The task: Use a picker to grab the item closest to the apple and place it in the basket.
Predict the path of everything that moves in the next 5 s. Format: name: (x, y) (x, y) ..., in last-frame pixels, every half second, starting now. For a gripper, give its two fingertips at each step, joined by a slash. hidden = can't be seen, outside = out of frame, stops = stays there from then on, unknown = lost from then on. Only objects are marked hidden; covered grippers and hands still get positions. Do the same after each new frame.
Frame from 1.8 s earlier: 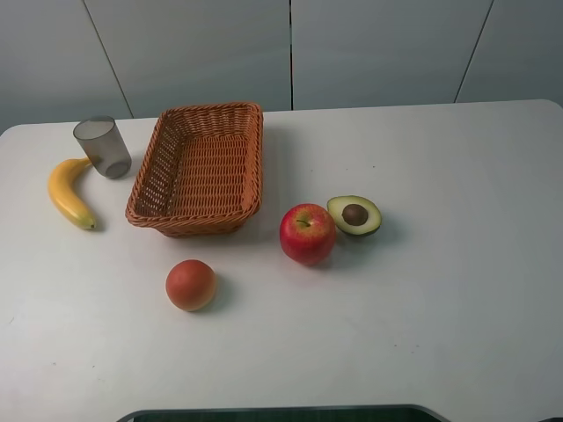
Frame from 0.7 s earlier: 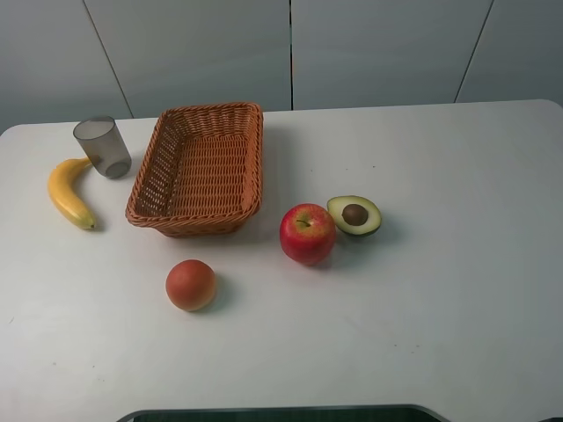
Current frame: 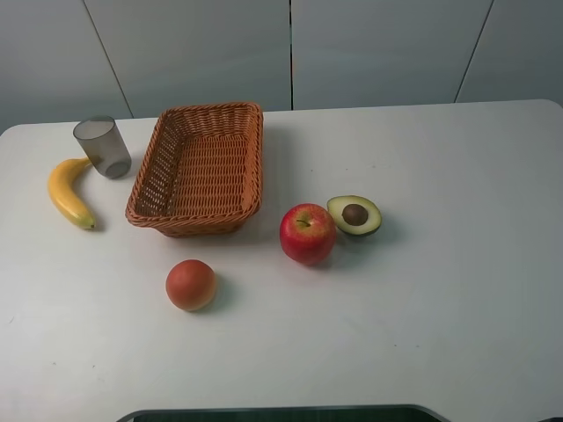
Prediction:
black robot gripper: outside outside outside outside (428, 217)/(433, 174) (401, 226)/(407, 183) (374, 234)/(381, 191) (357, 240)/(365, 197) (354, 244)/(362, 200) (350, 247)/(358, 203) (349, 241)/(356, 204)

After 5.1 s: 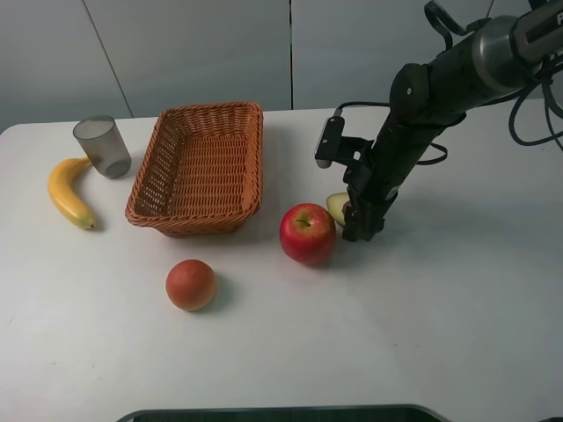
halved avocado with brown pit: (354, 213) (354, 213) (370, 178) (357, 135) (274, 107) (195, 97) (198, 125) (201, 153) (205, 168) (204, 177) (199, 181)
black robot gripper: (349, 238)/(355, 205) (349, 238)/(355, 205) (366, 206)/(372, 172) (348, 168)/(367, 138) (259, 141)/(288, 117) (168, 130)/(206, 111) (173, 157)/(209, 137) (178, 182)/(212, 161) (173, 173)/(219, 147) (201, 164)/(255, 136) (269, 158)/(328, 128)

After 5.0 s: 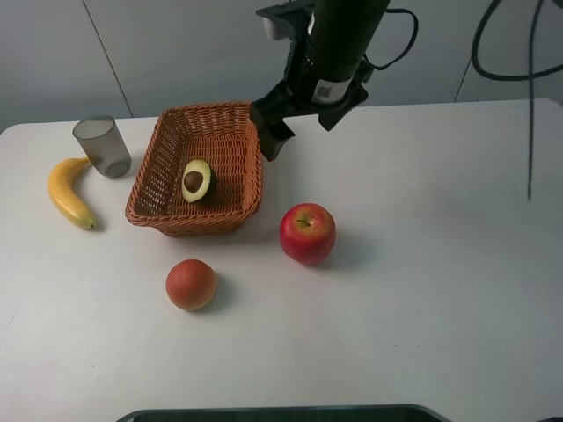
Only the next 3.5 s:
black robot gripper: (269, 158)/(328, 128) (386, 181)/(426, 147) (503, 203)/(524, 165) outside outside outside outside outside

